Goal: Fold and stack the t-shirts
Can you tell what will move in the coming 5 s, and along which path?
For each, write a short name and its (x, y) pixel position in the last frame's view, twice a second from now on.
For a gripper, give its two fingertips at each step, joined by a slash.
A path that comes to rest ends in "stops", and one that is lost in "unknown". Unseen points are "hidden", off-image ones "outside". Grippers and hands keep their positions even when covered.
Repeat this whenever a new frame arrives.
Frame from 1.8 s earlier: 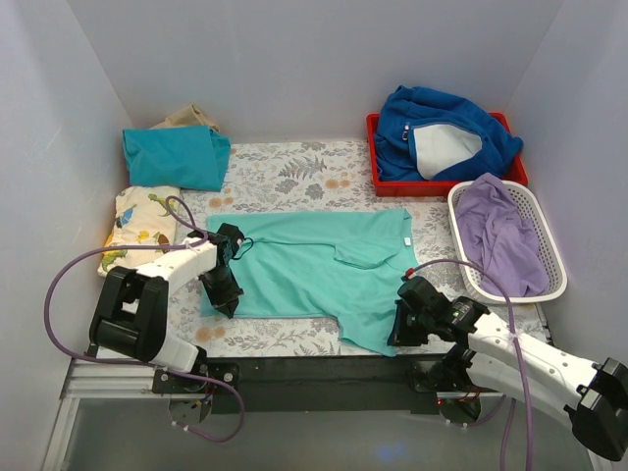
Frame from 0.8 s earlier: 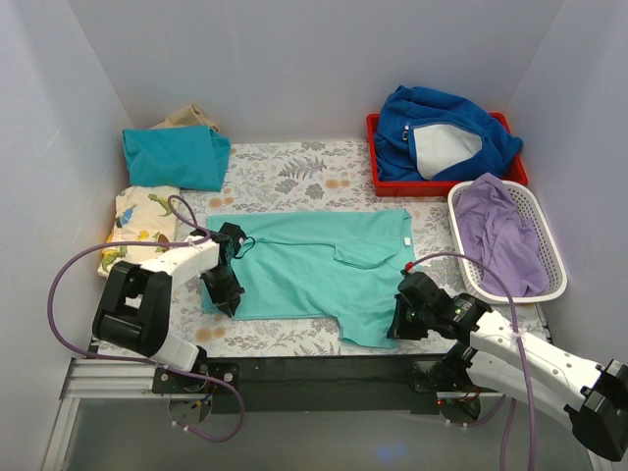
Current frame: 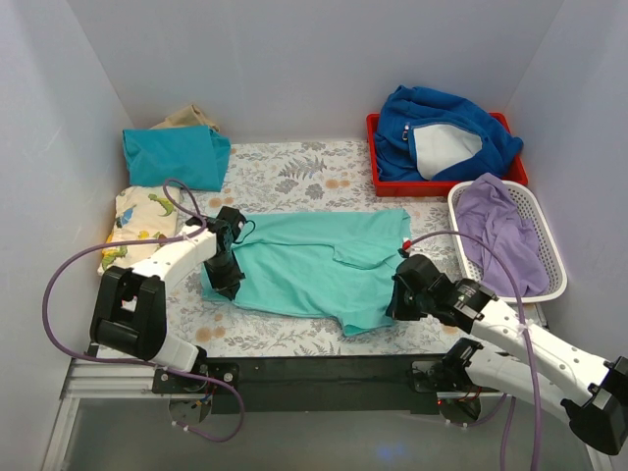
mint green t-shirt: (314, 265) (310, 258) (310, 254) stops
robot's left gripper: (231, 298)/(232, 298) (229, 287)/(231, 287) (231, 270)/(233, 270) (235, 261)/(236, 261) (229, 271)/(231, 271) (202, 273)/(230, 265) (203, 260)/(233, 249) (223, 255)/(252, 243) (223, 256)/(253, 245) stops
robot's right gripper: (388, 312)/(388, 312) (398, 289)/(398, 289) (404, 275)/(404, 275) (401, 266)/(401, 266) (399, 259)/(399, 259) (398, 252)/(406, 251) (390, 242)/(401, 241) (361, 263)/(370, 261) (353, 274)/(362, 274) (354, 269)/(360, 269) (355, 264)/(355, 264)

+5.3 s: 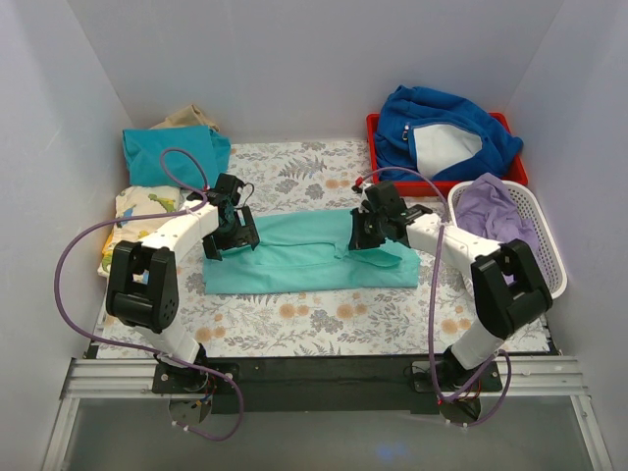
mint green t-shirt: (313, 250) (312, 249) (312, 249) (312, 249) (303, 253) (292, 256) stops
robot's left gripper: (221, 258)/(251, 249) (220, 264)/(250, 255) (221, 263)/(252, 254) (244, 221)/(274, 212) (242, 250)/(272, 239) (251, 284)/(282, 273) (285, 303)/(317, 295) (278, 246)/(314, 241) (279, 228)/(311, 224) (320, 194)/(346, 189) (312, 218)/(338, 213)
robot's right gripper: (349, 247)/(349, 247) (343, 224)/(347, 223) (372, 226)/(381, 223) (373, 247)/(383, 245) (363, 243)/(371, 242) (325, 212)/(332, 210) (306, 198)/(314, 195) (327, 181)/(337, 179) (329, 228)/(339, 225) (346, 239)/(358, 235) (353, 231)/(366, 227)

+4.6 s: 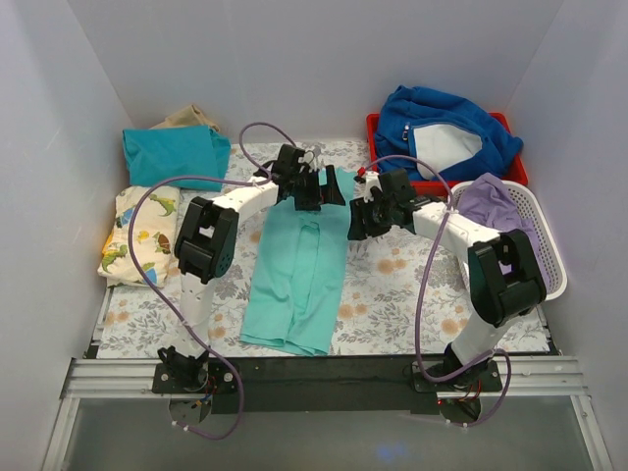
mint green t-shirt: (299, 260) (294, 258) (292, 240) (292, 239) (292, 239) (294, 242) (294, 242) (294, 242) (294, 242) (298, 247) (299, 248)
robot's left gripper: (321, 208)/(345, 203) (309, 215)/(335, 210) (303, 197)/(329, 190) (277, 190)/(308, 183) (259, 274)/(290, 263) (259, 282)/(289, 271) (260, 281)/(290, 270) (257, 281)/(288, 270) (251, 284)/(282, 272) (249, 300)/(281, 287) (251, 289)/(283, 277)
robot's right gripper: (349, 237)/(360, 233) (354, 237)/(367, 233) (339, 262)/(350, 256) (313, 308)/(322, 299) (320, 315)/(328, 308) (336, 317)/(336, 316) (340, 314)/(348, 309) (324, 314)/(333, 307) (306, 318)/(313, 311) (319, 331)/(327, 325) (322, 302)/(336, 292)

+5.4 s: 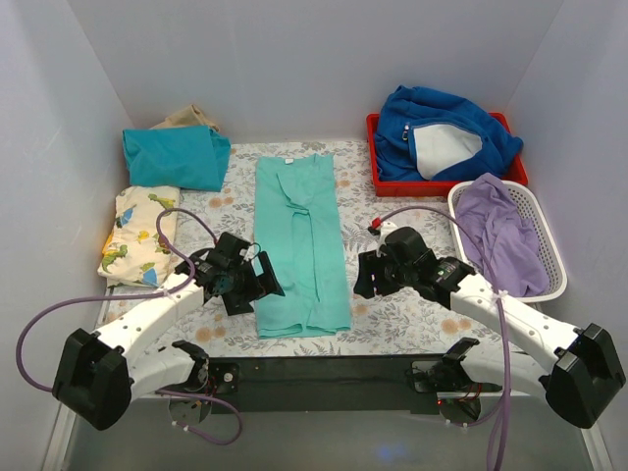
mint green t-shirt: (299, 248) (299, 248) (299, 248) (299, 248) (299, 247) (299, 240) (298, 230) (298, 220) (296, 215) stops
robot's left gripper: (253, 309)/(284, 293) (252, 330)/(278, 312) (256, 331)/(274, 317) (266, 327)/(270, 324) (267, 324)/(269, 323) (270, 305)/(272, 304) (272, 280)/(274, 279) (264, 260)/(265, 259) (261, 239)/(263, 239) (239, 234)/(261, 220) (265, 231)/(283, 217)
robot's right gripper: (354, 290)/(371, 284) (353, 320)/(367, 317) (343, 322)/(356, 321) (337, 322)/(346, 321) (339, 318)/(339, 318) (337, 308)/(337, 308) (331, 273)/(331, 273) (331, 250)/(331, 250) (327, 238)/(327, 238) (342, 217)/(349, 216) (322, 225)/(329, 222)

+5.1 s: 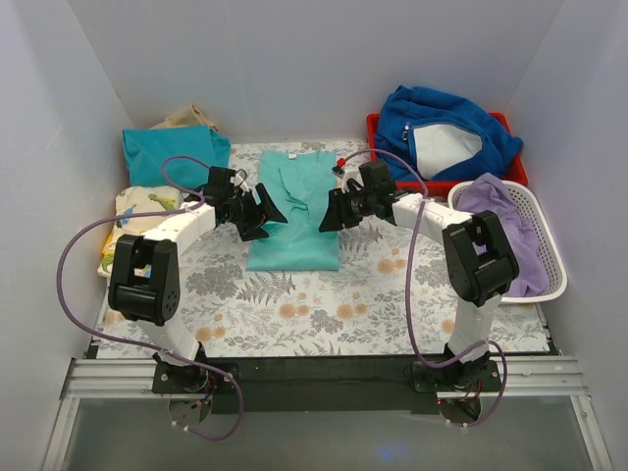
mint green t-shirt: (295, 212) (295, 212) (294, 210) (290, 208) (288, 208) stops
robot's left gripper: (269, 234)/(286, 221) (272, 239)/(289, 227) (261, 225)/(280, 215) (250, 223)/(270, 213) (236, 224)/(263, 210) (238, 223)/(265, 209) (241, 214)/(268, 200) (243, 207)/(269, 193) (250, 201)/(276, 187) stops
robot's right gripper: (320, 228)/(327, 226) (316, 232)/(323, 230) (316, 232)/(323, 231) (321, 227)/(329, 225) (336, 223)/(346, 220) (338, 240)/(348, 238) (337, 242)/(347, 240) (336, 245)/(345, 243) (335, 248)/(344, 246) (284, 224)/(289, 221) (261, 243)/(266, 241)

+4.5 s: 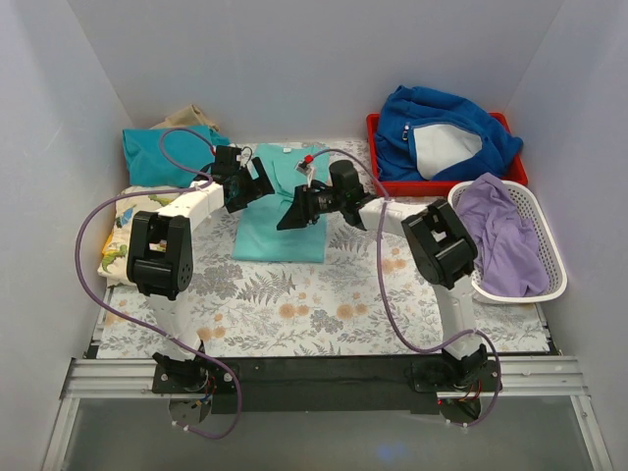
mint green t-shirt: (285, 205) (285, 205) (285, 204) (285, 204) (285, 204) (285, 204) (285, 204) (286, 206) (286, 214) (303, 235) (318, 255)
robot's left gripper: (246, 205)/(273, 191) (249, 203)/(275, 189) (244, 182)/(271, 167) (230, 195)/(258, 180) (230, 243)/(257, 227) (230, 252)/(256, 235) (238, 247)/(260, 230) (247, 254)/(255, 247) (253, 266)/(254, 265) (261, 288)/(262, 287) (271, 302)/(275, 299)
robot's right gripper: (277, 226)/(282, 224) (261, 243)/(267, 241) (261, 242)/(268, 240) (264, 233)/(272, 227) (315, 231)/(325, 228) (322, 246)/(332, 245) (317, 251)/(328, 251) (316, 252)/(320, 253) (321, 258)/(321, 258) (339, 284)/(339, 284) (359, 307)/(359, 306)

